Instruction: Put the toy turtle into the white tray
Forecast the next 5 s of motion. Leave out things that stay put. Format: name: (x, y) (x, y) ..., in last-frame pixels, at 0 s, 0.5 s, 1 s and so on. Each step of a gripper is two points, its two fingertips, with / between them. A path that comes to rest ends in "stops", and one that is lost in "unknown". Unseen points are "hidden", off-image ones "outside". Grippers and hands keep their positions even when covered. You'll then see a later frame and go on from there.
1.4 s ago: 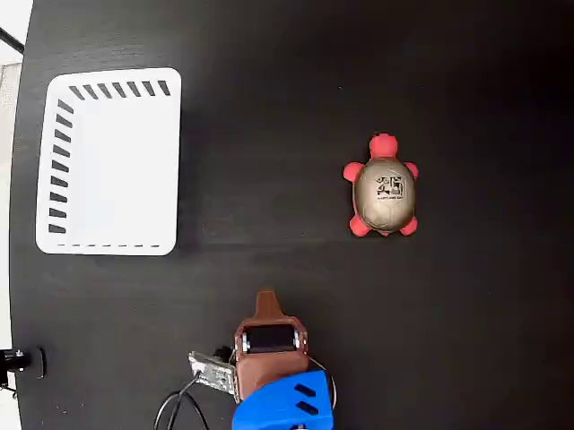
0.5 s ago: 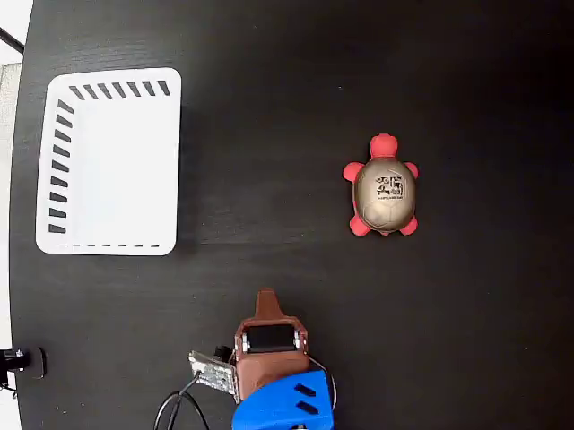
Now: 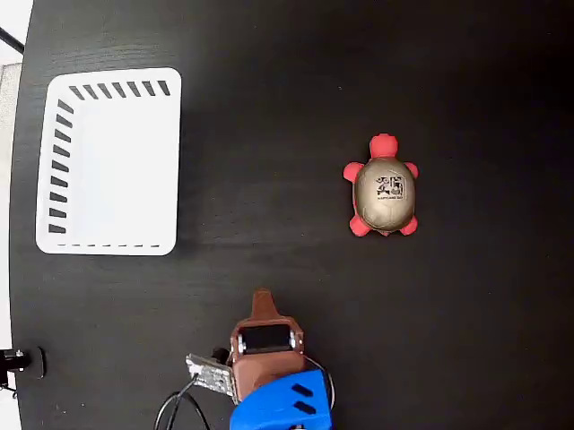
brown gripper on blue arm: (262, 288)/(262, 295) (305, 256)/(302, 265) (348, 223)/(341, 236) (390, 187)/(368, 210) (418, 169)/(366, 200) (422, 180)/(355, 202) (417, 178)/(345, 198) (422, 183)/(349, 195) (427, 187)/(353, 196) (425, 189)/(355, 198) (420, 187)/(359, 197)

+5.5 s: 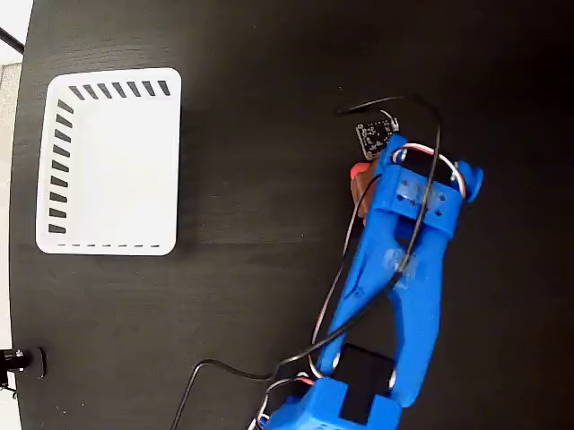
toy turtle with red limbs: (391, 187) (319, 163) (180, 166) (111, 162) (98, 152) (98, 156) (116, 166) (127, 175) stops
brown gripper on blue arm: (419, 185)/(364, 199) (345, 145)/(303, 181) (199, 134)/(183, 187) (121, 122)/(123, 184) (101, 112)/(110, 175) (98, 117)/(108, 179) (95, 112)/(108, 185) (101, 119)/(108, 177) (138, 153)/(142, 193) (188, 196)/(191, 222) (239, 240)/(241, 251)

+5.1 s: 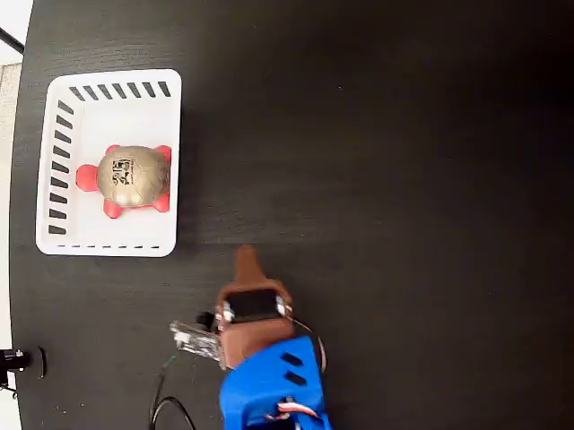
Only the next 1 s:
brown gripper on blue arm: (246, 245)/(248, 254) (256, 272)/(256, 279) (265, 280)/(265, 286)

